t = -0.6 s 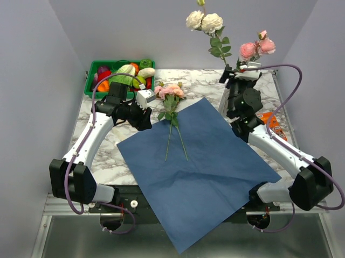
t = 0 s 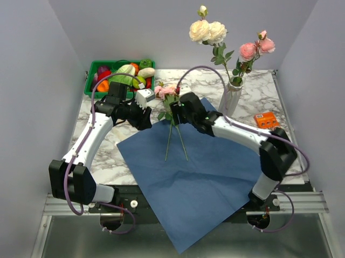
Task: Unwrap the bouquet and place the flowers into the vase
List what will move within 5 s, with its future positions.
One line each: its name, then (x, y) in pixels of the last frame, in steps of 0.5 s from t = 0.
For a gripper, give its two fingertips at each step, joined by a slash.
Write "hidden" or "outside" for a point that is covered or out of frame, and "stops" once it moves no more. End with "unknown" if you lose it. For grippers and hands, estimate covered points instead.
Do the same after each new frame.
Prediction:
pink rose stem: (169, 110) (169, 110) (169, 110) (170, 91) (169, 46) (209, 33) (249, 20) (250, 26) (241, 36) (235, 46) (235, 53)
robot's left gripper: (146, 120)/(152, 126) (146, 120)/(151, 126) (145, 119)/(151, 125) (144, 116)/(151, 122) (142, 114)/(149, 120) (142, 112)/(149, 117) (142, 111)/(149, 116) (142, 112)/(149, 118) (142, 108)/(149, 114) (142, 109)/(149, 115) (142, 111)/(149, 117)
robot's right gripper: (173, 116)/(185, 111) (173, 127)/(181, 123) (174, 125)/(179, 123) (177, 123)/(177, 123) (181, 82)/(181, 82) (245, 25)/(245, 25) (249, 34)/(249, 34) (246, 44)/(246, 44) (233, 64)/(244, 64) (224, 73)/(238, 72) (176, 103)/(189, 101)

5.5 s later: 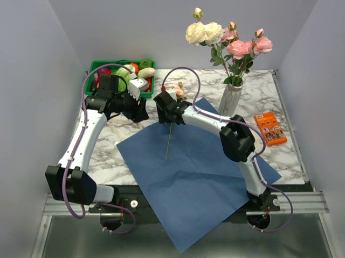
peach rose stem: (173, 109) (172, 109) (168, 105) (165, 65) (208, 31) (256, 19) (266, 23) (259, 28) (258, 48) (255, 64) (255, 67)
robot's left gripper: (142, 111)/(148, 117) (142, 111)/(148, 117) (141, 111)/(147, 117) (135, 108)/(142, 113) (134, 105)/(141, 109) (135, 105)/(142, 109) (135, 104)/(142, 109) (135, 104)/(142, 109) (134, 104)/(141, 108) (134, 103)/(141, 108) (130, 103)/(143, 110)
robot's right gripper: (164, 119)/(176, 117) (168, 124)/(177, 123) (171, 123)/(171, 123) (172, 99)/(172, 99) (199, 49)/(199, 49) (259, 28)/(259, 28) (258, 37)/(258, 37) (247, 52)/(247, 52) (238, 69)/(246, 70) (223, 79)/(243, 80) (220, 106)/(237, 105)

